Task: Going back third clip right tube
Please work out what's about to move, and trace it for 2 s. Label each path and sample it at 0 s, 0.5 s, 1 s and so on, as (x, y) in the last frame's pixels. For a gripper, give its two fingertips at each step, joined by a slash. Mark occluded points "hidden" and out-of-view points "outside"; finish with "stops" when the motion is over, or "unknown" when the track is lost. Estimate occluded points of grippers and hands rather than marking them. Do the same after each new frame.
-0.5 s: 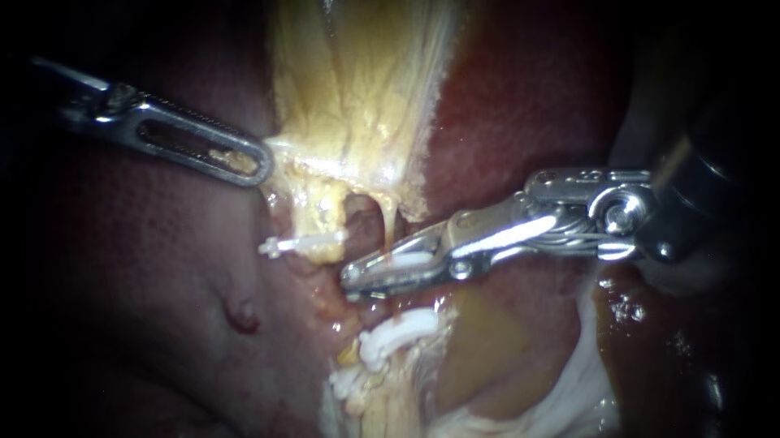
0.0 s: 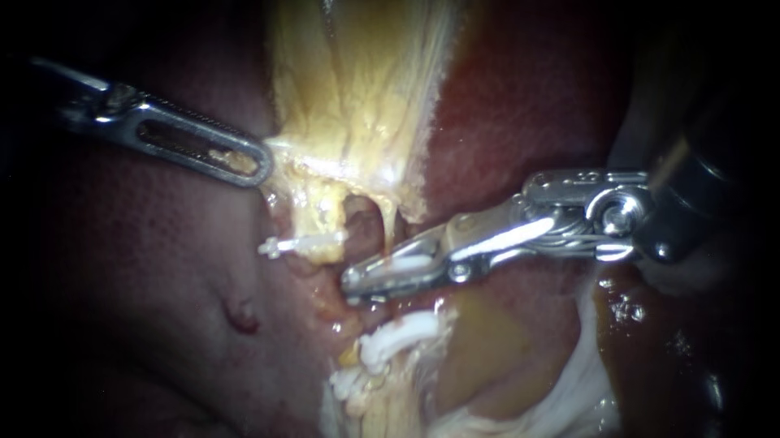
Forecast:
white surgical clip: (392, 271) (400, 258) (396, 252) (393, 246) (390, 241)
right gripper: (345, 279)/(350, 299) (364, 255)/(356, 310) (406, 236)/(401, 299) (448, 216)/(446, 287) (481, 201)/(483, 277)

